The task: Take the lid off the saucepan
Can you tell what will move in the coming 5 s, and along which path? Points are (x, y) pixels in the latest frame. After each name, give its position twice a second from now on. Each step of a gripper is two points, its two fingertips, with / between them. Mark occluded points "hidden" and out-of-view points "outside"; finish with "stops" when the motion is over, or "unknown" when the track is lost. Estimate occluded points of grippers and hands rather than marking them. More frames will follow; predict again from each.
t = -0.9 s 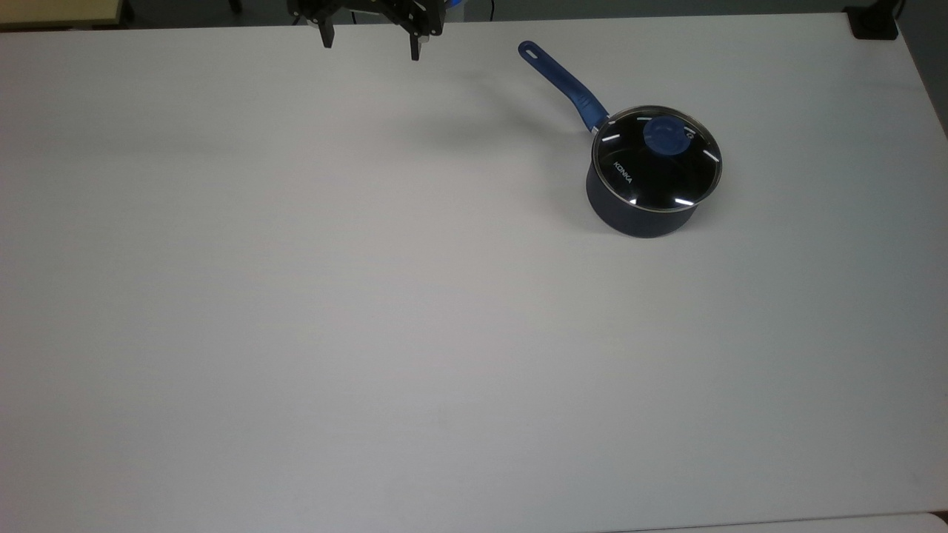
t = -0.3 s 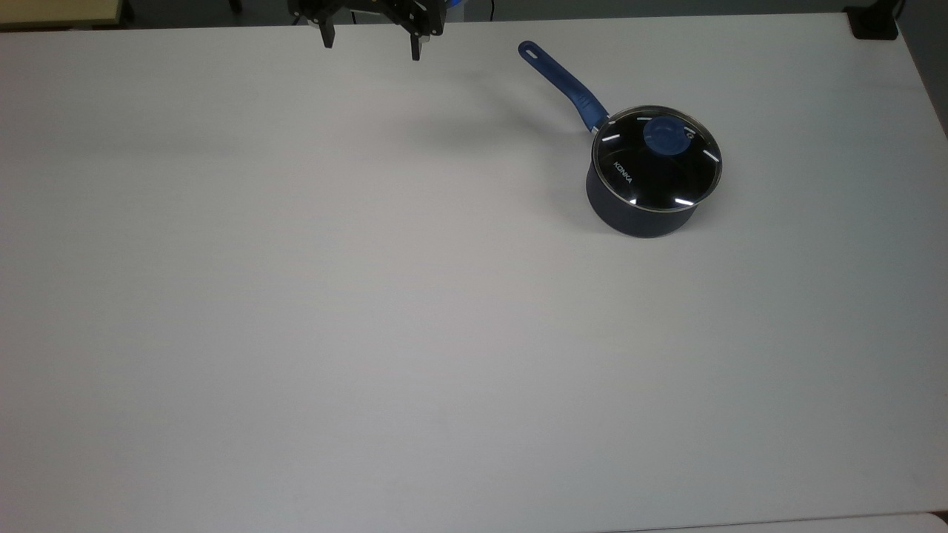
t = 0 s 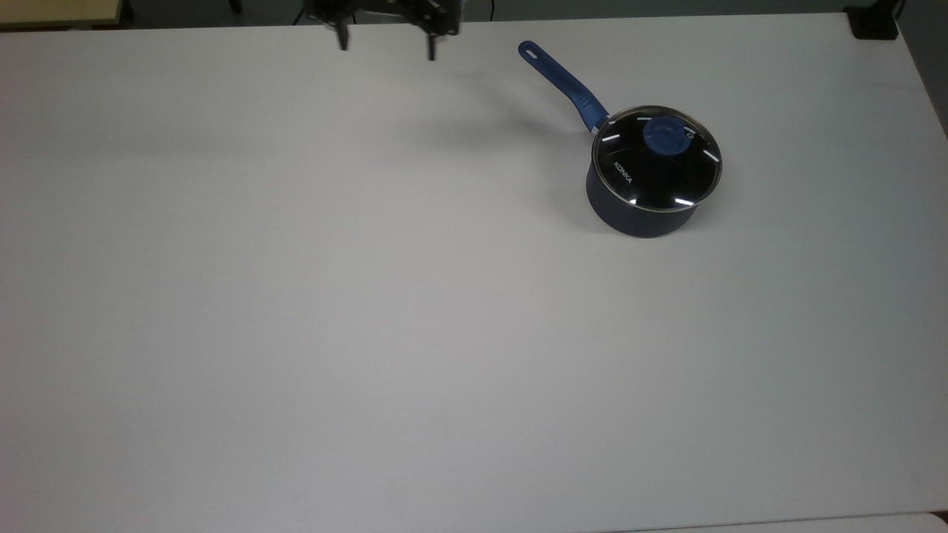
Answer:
glass lid with blue knob: (658, 157) (658, 157) (658, 157) (658, 157) (658, 157) (661, 156) (658, 152) (611, 155) (515, 173) (411, 193) (393, 218)
robot gripper: (344, 49)/(431, 59) (513, 73)/(594, 62) (616, 113)/(689, 96) (626, 141)/(696, 127) (642, 146)/(696, 138) (650, 147)/(696, 139) (648, 143)/(692, 135) (597, 146)/(644, 137) (494, 164)/(544, 156) (387, 189)/(436, 184) (369, 207)/(416, 204)

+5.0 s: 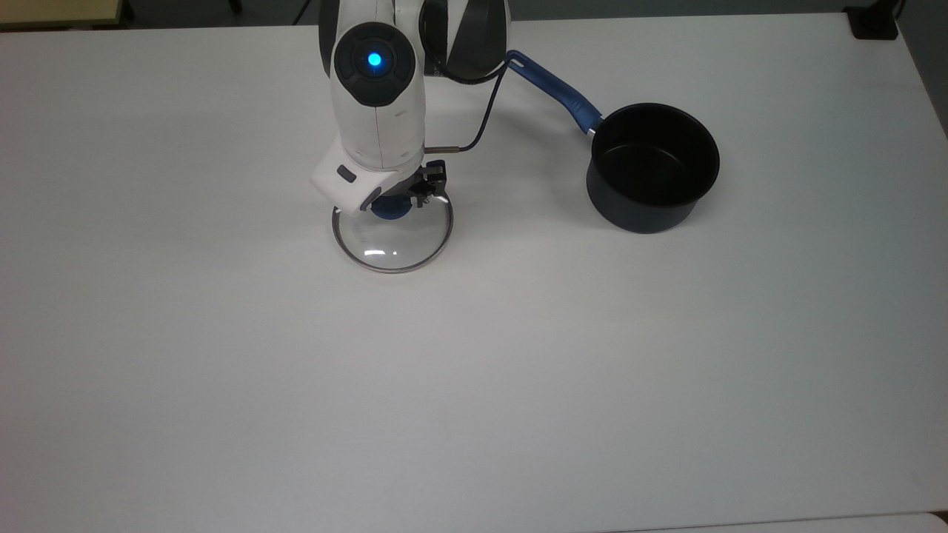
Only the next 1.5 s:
robot gripper: (369, 207)/(416, 204) (355, 163)/(423, 166) (344, 102)/(429, 109) (341, 46)/(430, 55)

